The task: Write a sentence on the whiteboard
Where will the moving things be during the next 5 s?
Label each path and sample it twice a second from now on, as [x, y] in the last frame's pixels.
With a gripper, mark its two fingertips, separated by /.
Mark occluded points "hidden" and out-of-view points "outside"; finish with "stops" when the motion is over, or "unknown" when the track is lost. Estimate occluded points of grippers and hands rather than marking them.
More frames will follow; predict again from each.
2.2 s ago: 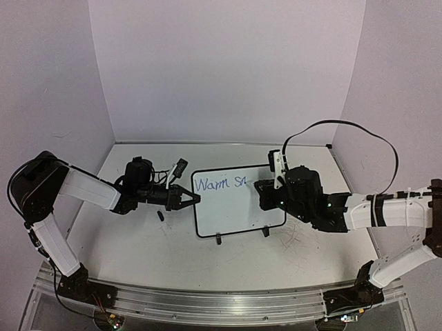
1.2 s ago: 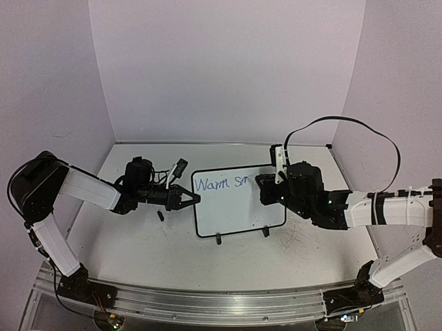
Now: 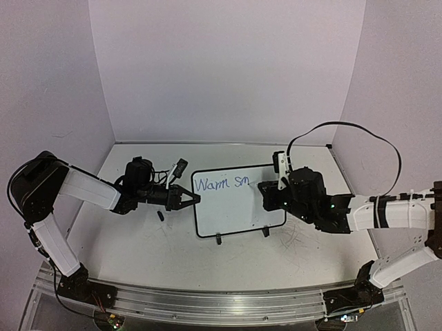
white marker pen: [262, 185] [263, 178] [262, 176] [263, 175] [264, 174] [263, 176] [263, 177] [264, 182] [267, 181] [271, 179] [270, 178]
robot's right gripper: [260, 185]/[262, 185] [264, 177]/[266, 177] [261, 176]/[263, 176] [262, 175]/[264, 175] [262, 175]/[264, 175] [262, 177]/[264, 177] [262, 178]/[264, 178] [263, 183]/[265, 183] [272, 174]/[274, 174] [270, 180]/[272, 179] [271, 178]/[273, 178]

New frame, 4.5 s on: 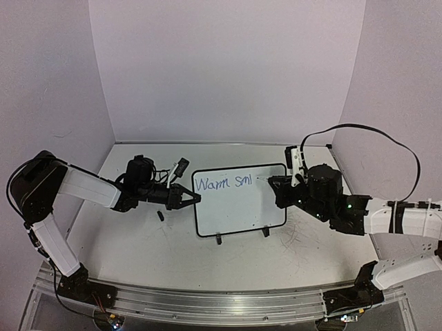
robot's right gripper: [270, 179]/[272, 179] [271, 178]/[272, 178] [271, 177]/[273, 177] [268, 177]/[269, 176] [267, 176]/[269, 176] [265, 172]/[267, 172] [265, 173]/[267, 173] [265, 180]/[267, 179] stops

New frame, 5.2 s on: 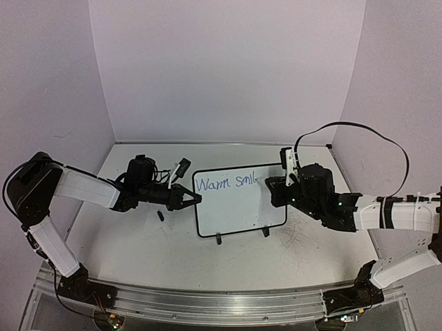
robot's right gripper: [267, 181]/[269, 180] [270, 180]/[272, 179] [270, 176]/[272, 176] [268, 177]/[270, 177] [269, 183]/[271, 183] [276, 178]/[278, 178] [275, 177]/[277, 177] [274, 176]/[275, 175] [273, 177]/[274, 177] [275, 179]/[277, 179] [276, 182]/[278, 182]

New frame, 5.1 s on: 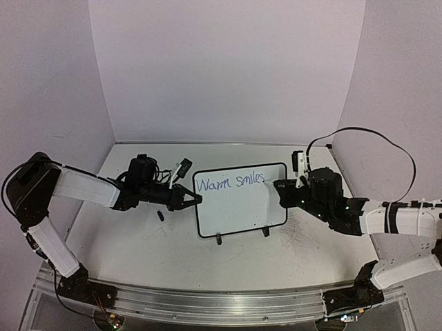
white marker pen: [277, 183] [278, 182] [288, 181] [270, 193] [255, 194] [233, 200] [215, 206] [214, 209] [214, 203] [214, 203] [217, 211]
robot's right gripper: [276, 183]/[278, 183] [274, 182]/[275, 182] [289, 180]/[290, 180] [262, 195]/[264, 194] [249, 196]/[251, 195] [238, 196]/[240, 195] [211, 212]/[213, 211] [214, 209]/[216, 207] [213, 204]/[215, 202] [214, 204]/[216, 203] [216, 211]/[218, 210]

